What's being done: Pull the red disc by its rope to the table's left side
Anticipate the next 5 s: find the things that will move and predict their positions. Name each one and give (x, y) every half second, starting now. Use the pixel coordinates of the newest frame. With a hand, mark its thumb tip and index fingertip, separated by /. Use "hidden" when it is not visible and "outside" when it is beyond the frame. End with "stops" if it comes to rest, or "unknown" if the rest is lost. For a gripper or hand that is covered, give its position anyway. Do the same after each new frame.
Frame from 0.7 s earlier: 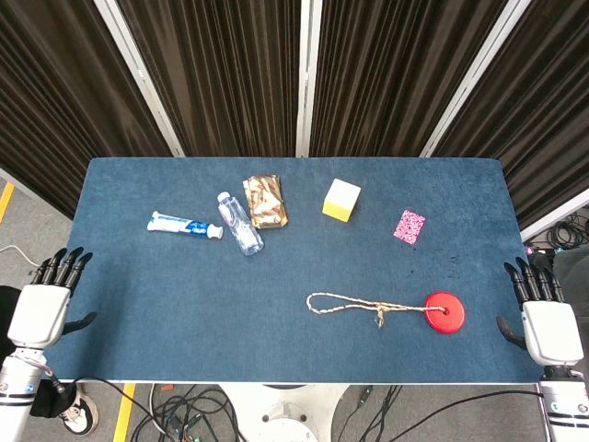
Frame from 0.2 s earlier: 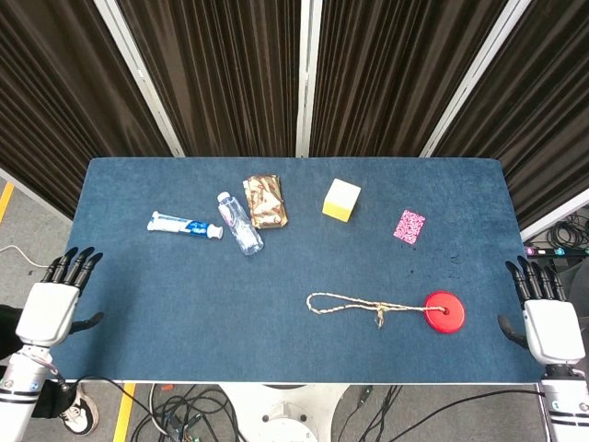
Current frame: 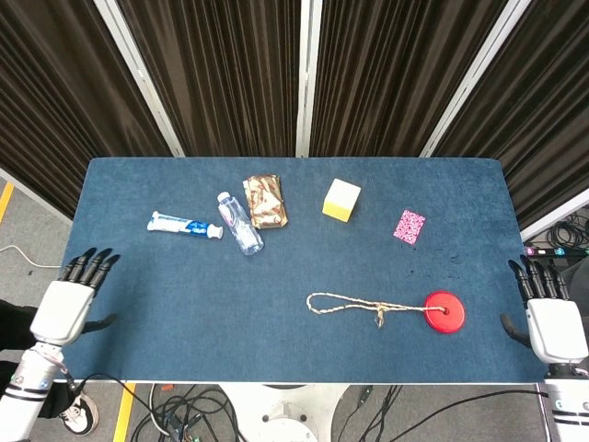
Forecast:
red disc with rope: (444, 311) (444, 311) (444, 311) (444, 311) (444, 311) (442, 311) (425, 311) (394, 311) (382, 311) (317, 308) (213, 294)
left hand: (115, 316)/(119, 256) (204, 327)/(234, 277) (248, 334)/(285, 293) (281, 341)/(321, 308) (283, 336)/(323, 306) (281, 331)/(319, 304) (277, 328)/(313, 303) (274, 325)/(303, 305) (259, 309)/(269, 299) (193, 295)/(198, 287) (87, 258)/(90, 250)
right hand: (503, 315)/(510, 262) (515, 314)/(526, 259) (524, 315)/(541, 260) (533, 316)/(555, 262) (540, 315)/(561, 262) (543, 314)/(566, 261) (545, 312)/(568, 260) (547, 309)/(569, 259) (545, 308)/(567, 259) (538, 307)/(557, 258) (531, 307)/(551, 256)

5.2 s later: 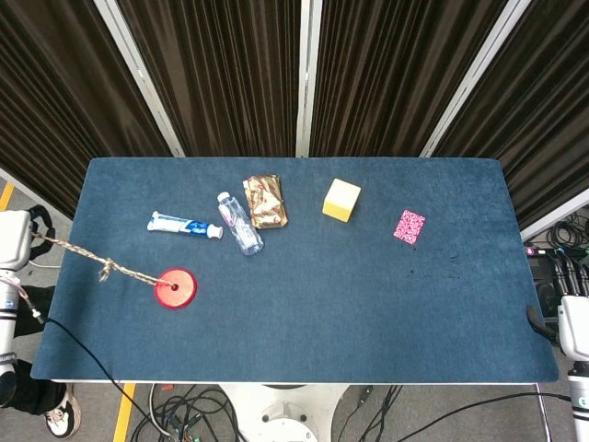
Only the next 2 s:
red disc with rope: (175, 287) (160, 284) stops
left hand: (50, 243)/(52, 236) (59, 242)/(62, 233) (142, 268)/(151, 251) (132, 293)/(158, 241) (109, 287)/(116, 227)
right hand: (529, 307)/(549, 255) (525, 307)/(542, 258) (523, 307)/(539, 259) (522, 308)/(538, 259) (519, 311)/(534, 262)

